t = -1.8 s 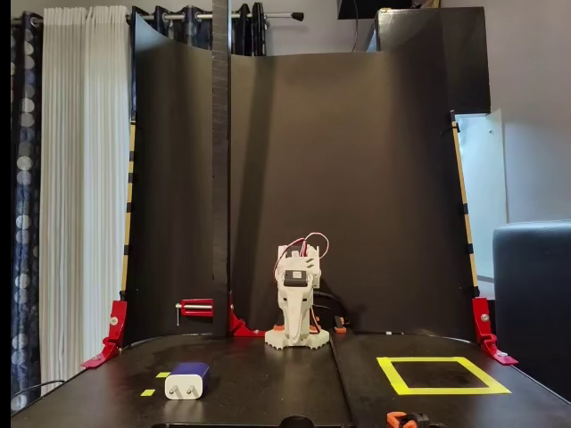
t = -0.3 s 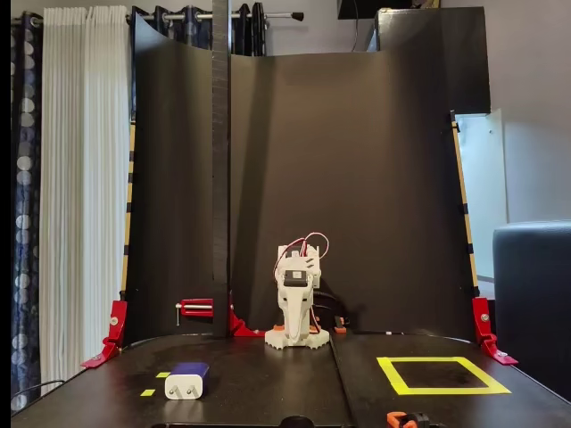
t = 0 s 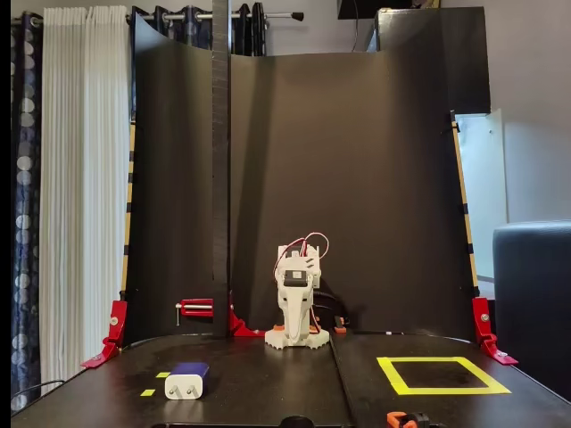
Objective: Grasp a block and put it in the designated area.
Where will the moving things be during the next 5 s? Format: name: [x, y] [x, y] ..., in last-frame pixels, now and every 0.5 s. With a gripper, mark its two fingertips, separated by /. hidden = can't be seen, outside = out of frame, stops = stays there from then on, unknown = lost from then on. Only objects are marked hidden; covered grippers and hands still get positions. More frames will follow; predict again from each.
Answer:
gripper: [297, 346]/[297, 345] [297, 346]/[297, 345] [297, 346]/[297, 345] [297, 346]/[297, 345] [289, 337]/[289, 337] [276, 313]/[276, 313] [262, 305]/[262, 305] [241, 314]/[241, 314] [203, 325]/[203, 325] [172, 355]/[172, 355] [170, 358]/[215, 362]

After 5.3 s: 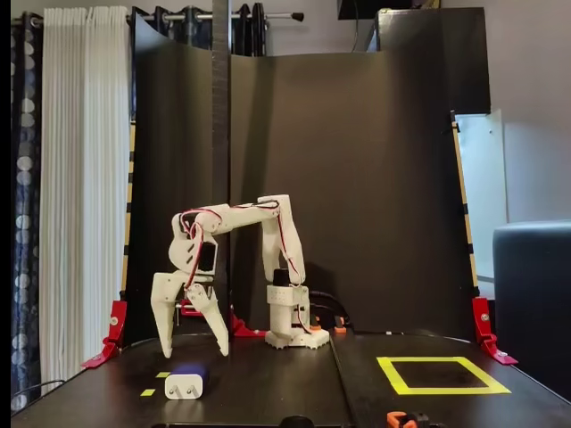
blue and white charger block: [187, 381] [187, 381] [188, 381] [189, 381] [194, 372] [213, 336] [272, 336] [330, 337] [388, 336] [412, 337] [422, 345]
gripper: [170, 358]/[220, 363] [169, 382]/[221, 386] [172, 394]/[224, 396] [173, 397]/[208, 398] [179, 387]/[214, 388] [198, 348]/[232, 349] [234, 347]/[269, 348] [316, 348]/[351, 348] [372, 348]/[405, 347] [397, 346]/[427, 344] [409, 357]/[438, 355]

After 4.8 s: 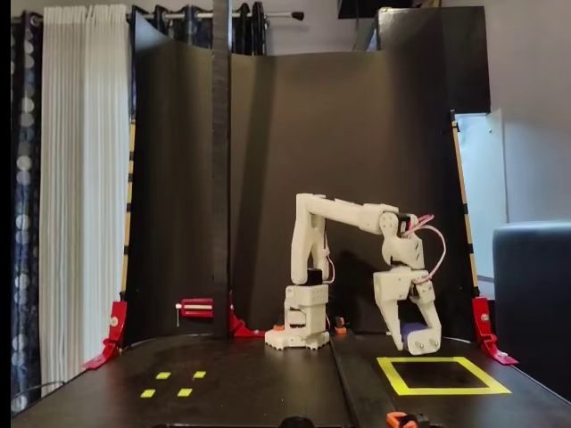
blue and white charger block: [420, 339] [424, 353] [426, 362] stops
gripper: [405, 350]/[434, 348] [409, 372]/[438, 370] [410, 377]/[439, 375] [406, 372]/[452, 371] [403, 365]/[450, 365] [397, 329]/[445, 328] [396, 329]/[412, 329] [395, 323]/[395, 323] [364, 298]/[365, 298] [317, 275]/[317, 275] [297, 248]/[297, 248]

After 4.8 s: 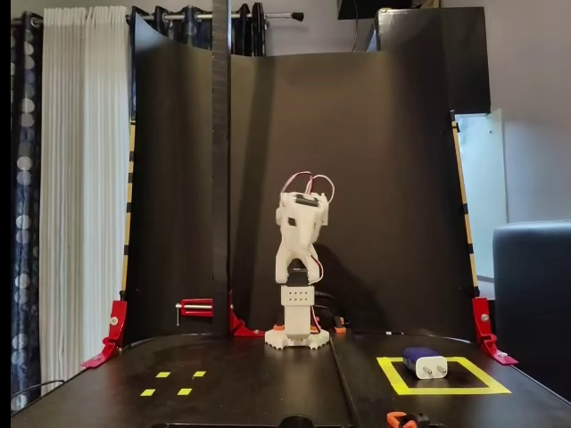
gripper: [304, 253]/[304, 253] [297, 268]/[297, 268] [298, 296]/[298, 296] [299, 326]/[299, 326] [300, 345]/[300, 345] stops

